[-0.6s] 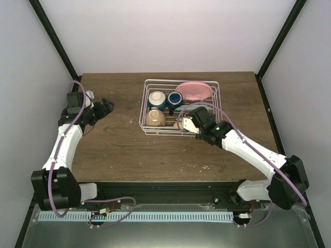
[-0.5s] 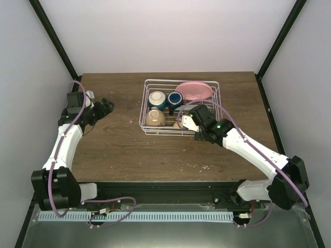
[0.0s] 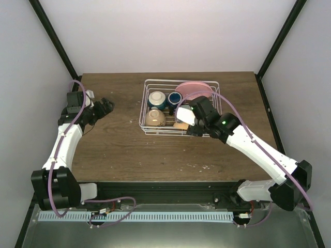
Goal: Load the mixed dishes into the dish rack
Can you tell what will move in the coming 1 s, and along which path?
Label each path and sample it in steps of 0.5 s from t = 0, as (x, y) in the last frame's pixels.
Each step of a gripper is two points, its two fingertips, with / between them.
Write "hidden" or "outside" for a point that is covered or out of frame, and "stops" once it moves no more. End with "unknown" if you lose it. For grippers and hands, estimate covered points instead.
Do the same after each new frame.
robot's left gripper: (100, 114)/(114, 104) (97, 99)/(110, 89) (93, 93)/(108, 83)
robot's right gripper: (190, 126)/(196, 105) (184, 87)/(200, 71) (233, 76)/(253, 77)

